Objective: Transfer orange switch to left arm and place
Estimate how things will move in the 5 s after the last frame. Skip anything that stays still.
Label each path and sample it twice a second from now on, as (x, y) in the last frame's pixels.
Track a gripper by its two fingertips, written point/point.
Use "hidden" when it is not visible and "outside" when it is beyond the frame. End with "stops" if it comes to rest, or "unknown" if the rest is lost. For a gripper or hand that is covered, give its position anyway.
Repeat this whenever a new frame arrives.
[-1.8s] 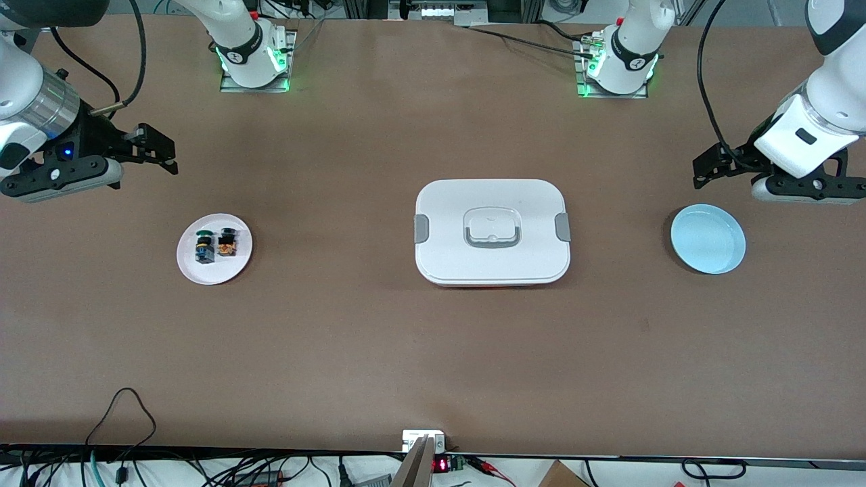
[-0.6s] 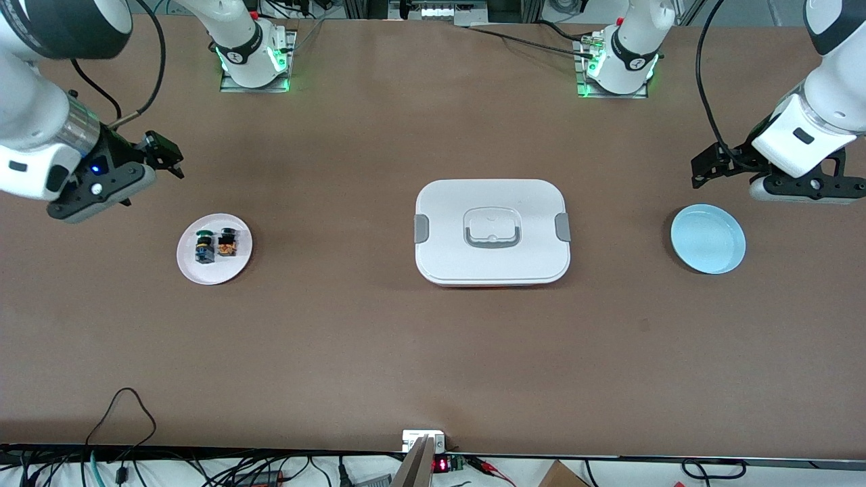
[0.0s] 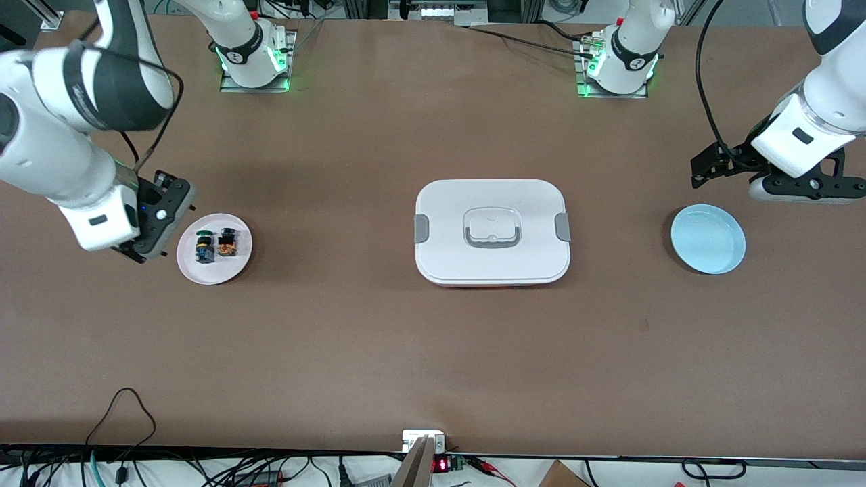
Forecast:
orange switch: (227, 242) (227, 242) (227, 242) (227, 242) (227, 242) (227, 242) (229, 244) (254, 242) (311, 224) (378, 202) (438, 183)
robot's left gripper: (695, 183)/(748, 186) (694, 183)/(748, 186) (694, 182)/(747, 185) (694, 182)/(747, 185) (694, 182)/(747, 185) (694, 182)/(747, 185) (694, 182)/(747, 185) (694, 182)/(747, 185) (690, 177)/(742, 180) (638, 137)/(674, 144) (583, 168)/(591, 175)
robot's right gripper: (162, 250)/(188, 209) (192, 266)/(205, 229) (216, 256)/(225, 222) (223, 256)/(231, 223) (223, 258)/(231, 225) (224, 259)/(231, 230) (226, 258)/(232, 233) (249, 255)/(254, 230) (310, 239)/(315, 209) (381, 217)/(388, 184) (436, 199)/(445, 163)

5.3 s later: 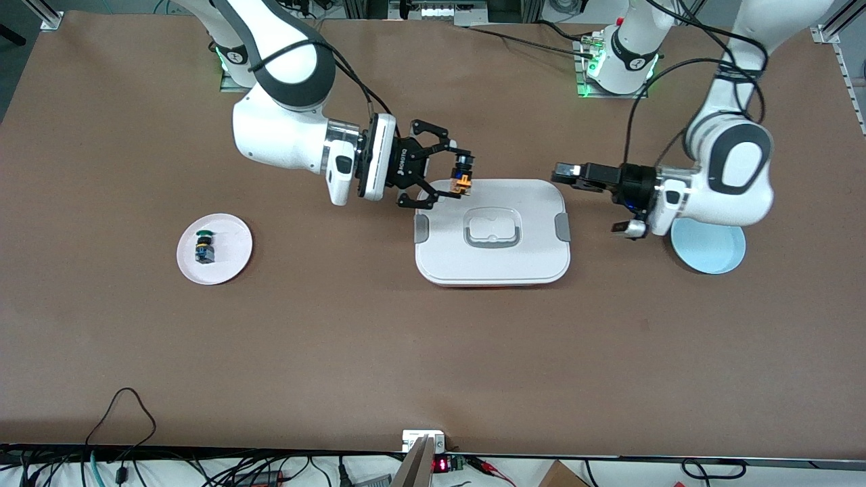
orange switch: (463, 174) (488, 173) (491, 175) (492, 176) (494, 178) (495, 179) (495, 180) (497, 181) (498, 180) (506, 172) (543, 167)
robot's left gripper: (556, 169)/(551, 176) (506, 159)/(500, 165) (509, 161)/(503, 165) (515, 175)/(505, 177) (495, 196)/(487, 195) (482, 190)/(476, 190) (483, 184)/(478, 184) (483, 184)/(481, 184) (485, 185)/(483, 185) (488, 178)/(488, 180) (530, 161)/(536, 169)
robot's right gripper: (461, 194)/(469, 156) (488, 193)/(496, 154) (489, 196)/(497, 158) (489, 197)/(497, 158) (493, 196)/(501, 159) (493, 197)/(502, 160) (493, 198)/(502, 161) (494, 199)/(502, 162) (489, 204)/(500, 157) (434, 241)/(450, 191) (314, 258)/(327, 210)

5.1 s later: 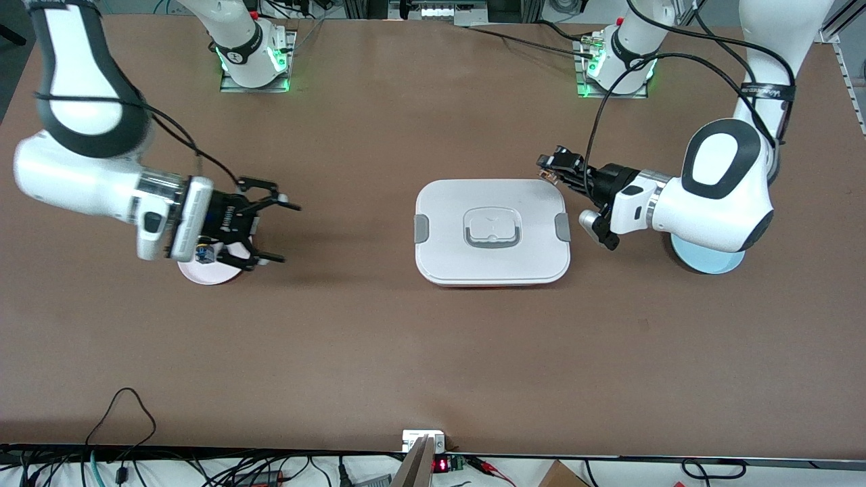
orange switch: (553, 166) (595, 163) hidden hidden hidden (711, 245) stops
robot's left gripper: (539, 160)/(546, 169) (585, 154)/(596, 167) (668, 173)/(677, 189) (717, 205)/(722, 223) (715, 227)/(718, 243) (707, 240)/(708, 255) (704, 240)/(705, 257) (711, 227)/(712, 262) (739, 210)/(746, 249) (739, 199)/(765, 233) (730, 205)/(775, 228)
robot's right gripper: (285, 258)/(300, 211) (189, 238)/(219, 200) (148, 206)/(193, 183) (137, 198)/(187, 183) (119, 201)/(172, 187) (119, 203)/(172, 189) stops

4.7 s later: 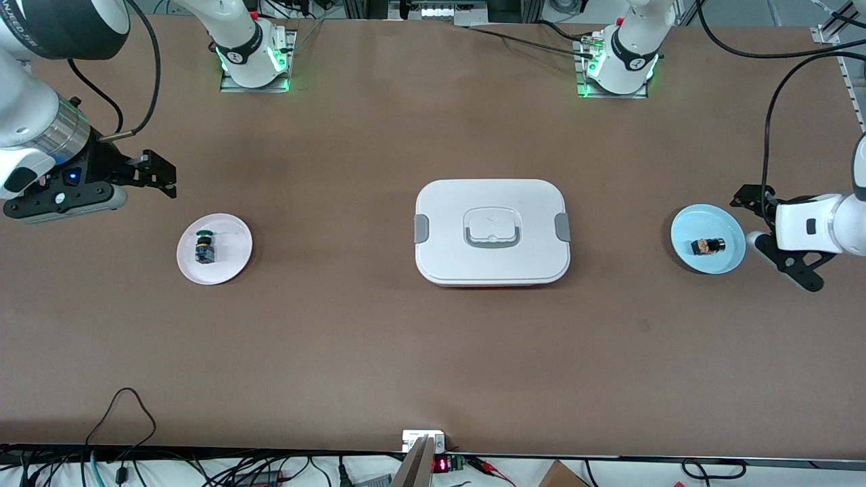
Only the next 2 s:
robot's left gripper: (735, 202)/(769, 232) (716, 206)/(765, 222) (721, 199)/(773, 201) (716, 191)/(768, 194) (716, 182)/(768, 185)

